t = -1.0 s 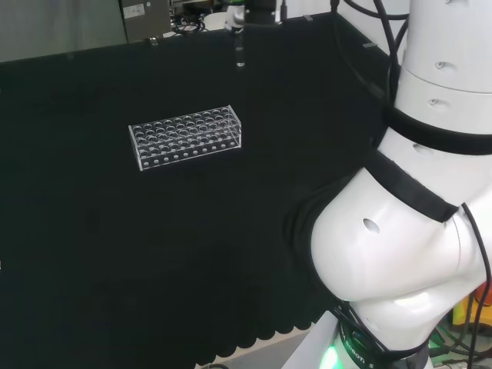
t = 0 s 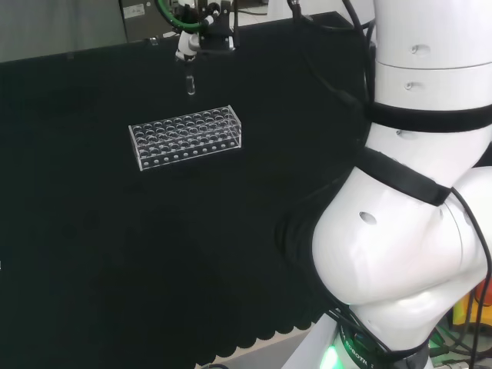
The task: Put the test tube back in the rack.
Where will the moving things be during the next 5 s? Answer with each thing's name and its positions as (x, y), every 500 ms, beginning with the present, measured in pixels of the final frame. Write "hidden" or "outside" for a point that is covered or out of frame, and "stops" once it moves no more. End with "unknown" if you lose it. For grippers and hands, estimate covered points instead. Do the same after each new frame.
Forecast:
clear test tube: (189, 71) (184, 83) (183, 88) (184, 91) (186, 94) (186, 97) (185, 101) (185, 102) (187, 109) (188, 118) (187, 119)
robot's hand: (191, 57) (187, 70) (185, 75) (181, 79) (181, 80) (181, 83) (180, 89) (179, 90) (182, 95) (184, 107) (178, 111)

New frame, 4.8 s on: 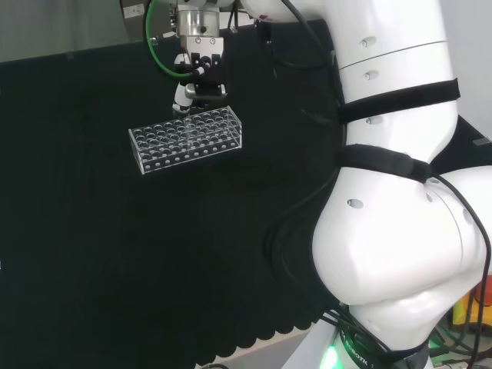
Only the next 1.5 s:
robot's hand: (180, 111) (178, 108) (187, 101) (188, 76)

